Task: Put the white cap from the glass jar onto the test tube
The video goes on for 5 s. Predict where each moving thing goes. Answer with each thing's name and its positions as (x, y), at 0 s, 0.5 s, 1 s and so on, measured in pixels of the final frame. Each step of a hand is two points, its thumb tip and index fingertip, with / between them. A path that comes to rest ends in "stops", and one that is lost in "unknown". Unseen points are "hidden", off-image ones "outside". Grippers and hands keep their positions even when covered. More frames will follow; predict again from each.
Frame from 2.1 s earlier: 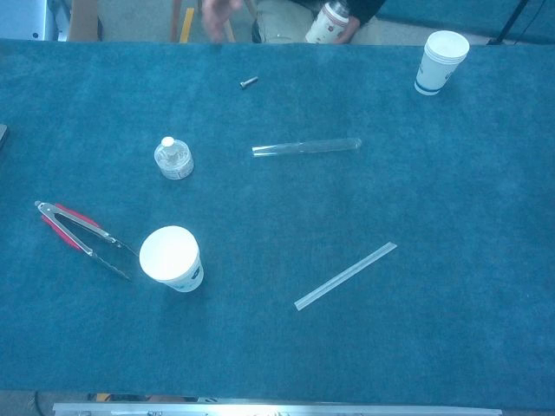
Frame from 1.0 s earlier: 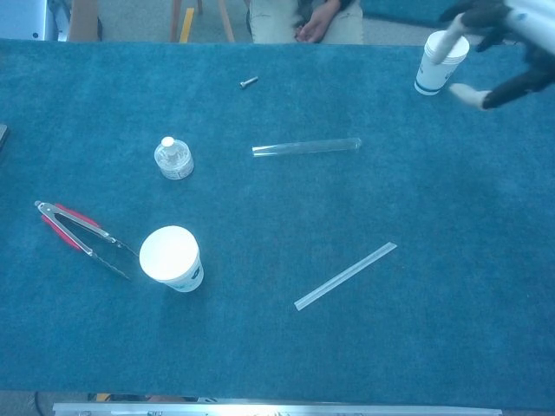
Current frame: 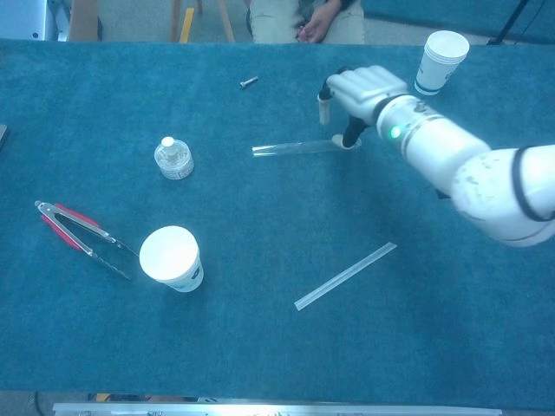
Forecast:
clear glass test tube: (307, 147) (307, 147) (307, 147) (307, 149) (305, 145) (313, 111) (339, 61) (378, 36) (391, 38) (396, 41) (404, 43)
left robot hand: outside outside outside outside outside outside (24, 120)/(51, 81) (84, 133)/(105, 107) (119, 136)/(133, 118) (141, 141)/(153, 125) (158, 146)/(169, 130)
right robot hand: (334, 139)/(324, 122) (312, 152)/(304, 135) (305, 154)/(297, 138) (302, 156)/(297, 143) (300, 153)/(295, 140) (310, 118)/(307, 104) (337, 71)/(335, 54) (377, 44)/(375, 27) (389, 46)/(387, 29) (394, 51)/(391, 33) (402, 51)/(399, 34)

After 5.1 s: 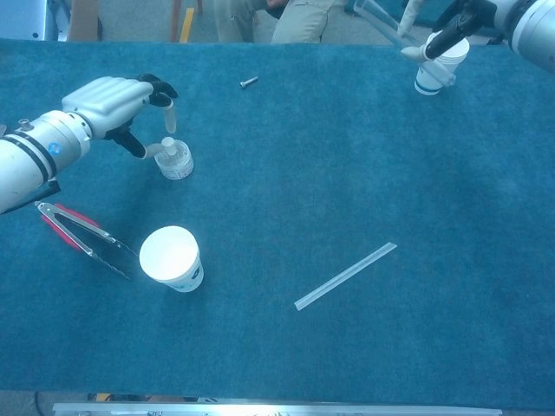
clear glass test tube: (405, 43) (409, 45) (409, 46) (410, 47) (412, 47) (412, 48) (400, 58) (357, 80) (300, 101) (256, 113) (241, 112)
white cap: (169, 145) (169, 145) (169, 145) (169, 145) (169, 145) (168, 143) (155, 120) (122, 85) (102, 64) (102, 54) (122, 54)
left robot hand: (161, 147)/(172, 131) (165, 149)/(176, 135) (166, 150)/(176, 137) (166, 151)/(175, 140) (166, 151)/(175, 142) (166, 149)/(175, 139) (156, 127)/(163, 115) (125, 93)/(131, 80) (104, 72)/(111, 59) (103, 61)/(112, 48) (124, 60)/(131, 48)
right robot hand: (403, 51)/(401, 35) (406, 53)/(404, 37) (407, 55)/(405, 38) (408, 56)/(406, 39) (410, 57)/(408, 40) (410, 58)/(408, 41) (398, 67)/(395, 51) (357, 91)/(353, 74) (301, 114)/(297, 96) (258, 125)/(254, 107) (243, 124)/(240, 107)

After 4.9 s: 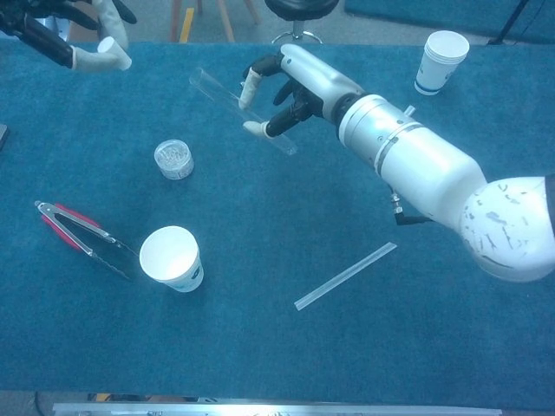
clear glass test tube: (243, 113) (235, 110) (228, 109) (226, 108) (222, 113) (222, 114) (221, 114) (220, 114) (230, 113) (261, 120) (289, 144)
white cap: (114, 54) (139, 53) (158, 52) (169, 57) (169, 57) (170, 58) (172, 61) (173, 64) (174, 77) (195, 118) (231, 164)
left robot hand: (116, 61)/(124, 48) (140, 59)/(147, 47) (159, 58)/(166, 46) (171, 62)/(177, 50) (171, 62)/(178, 50) (172, 63)/(179, 51) (175, 67)/(181, 54) (176, 69)/(184, 57) (163, 75)/(178, 45) (113, 78)/(138, 19) (53, 74)/(78, 8)
right robot hand: (245, 125)/(242, 107) (237, 123)/(235, 106) (229, 122)/(228, 104) (227, 121)/(226, 104) (224, 126)/(223, 108) (223, 126)/(222, 109) (221, 124)/(220, 107) (219, 124)/(218, 107) (227, 122)/(226, 106) (259, 129)/(257, 114) (289, 153)/(286, 138)

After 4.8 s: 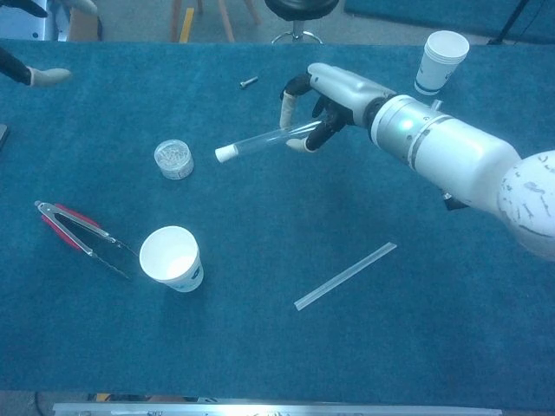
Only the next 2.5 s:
clear glass test tube: (287, 133) (291, 160) (297, 176) (307, 185) stops
white cap: (226, 153) (237, 181) (244, 198) (250, 201) stops
left robot hand: (69, 75)/(95, 11) (29, 72)/(52, 3) (8, 74)/(28, 0) (10, 77)/(28, 6) outside outside
right robot hand: (288, 142)/(284, 127) (292, 168)/(288, 154) (296, 185)/(291, 171) (302, 191)/(286, 163) (314, 159)/(293, 118) (428, 101)/(415, 46)

